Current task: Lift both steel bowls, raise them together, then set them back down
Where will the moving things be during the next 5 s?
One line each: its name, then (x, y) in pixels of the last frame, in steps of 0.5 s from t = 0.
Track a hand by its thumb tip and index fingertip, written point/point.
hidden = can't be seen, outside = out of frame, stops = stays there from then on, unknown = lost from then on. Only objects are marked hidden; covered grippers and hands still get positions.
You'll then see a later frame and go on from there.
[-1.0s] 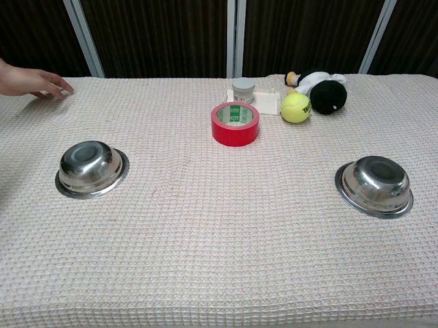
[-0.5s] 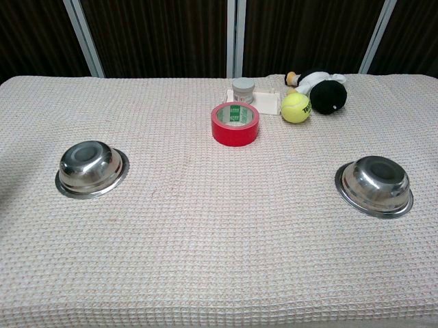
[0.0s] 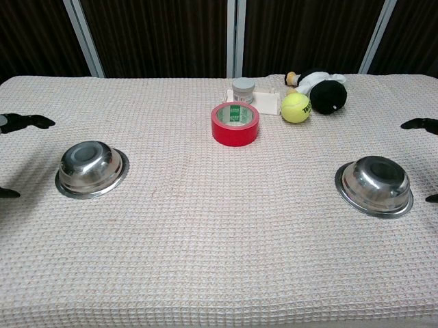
steel bowl: (92, 169) (92, 169) (92, 169) (92, 169) (94, 165) (85, 94) (101, 57) (137, 54) (149, 53) (122, 51) (106, 64)
steel bowl: (374, 187) (374, 187) (374, 187) (372, 184) (373, 178) (376, 130) (331, 65) (235, 54) (205, 45) (221, 44) (240, 53)
left robot hand: (19, 195)/(54, 124) (37, 182)/(76, 120) (68, 186)/(109, 127) (78, 188)/(114, 139) (86, 182)/(113, 139) (85, 117)/(91, 61) (109, 69)/(89, 25) (144, 64)/(123, 27) (158, 66)/(137, 23) (130, 64)/(110, 17) (112, 80)/(98, 26)
right robot hand: (426, 200)/(402, 126) (400, 202)/(368, 137) (389, 207)/(357, 146) (382, 209)/(351, 150) (381, 200)/(357, 150) (378, 154)/(369, 100) (321, 87)/(342, 37) (225, 69)/(248, 37) (194, 55)/(218, 27) (213, 57)/(235, 26) (233, 73)/(251, 28)

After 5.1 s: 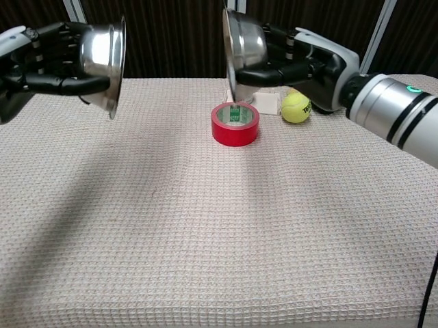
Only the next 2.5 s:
steel bowl: (103, 66) (73, 146) (70, 147) (85, 155) (94, 158) (94, 158)
steel bowl: (244, 55) (333, 121) (380, 170) (368, 176) (357, 182) (357, 182)
left robot hand: (109, 83)/(96, 28) (66, 168)/(91, 118) (64, 167)/(88, 121) (69, 168)/(94, 114) (66, 163)/(92, 96) outside
right robot hand: (237, 76)/(255, 29) (339, 148)/(314, 89) (385, 196)/(367, 137) (381, 201)/(362, 137) (401, 200)/(382, 123) (426, 195)/(412, 109)

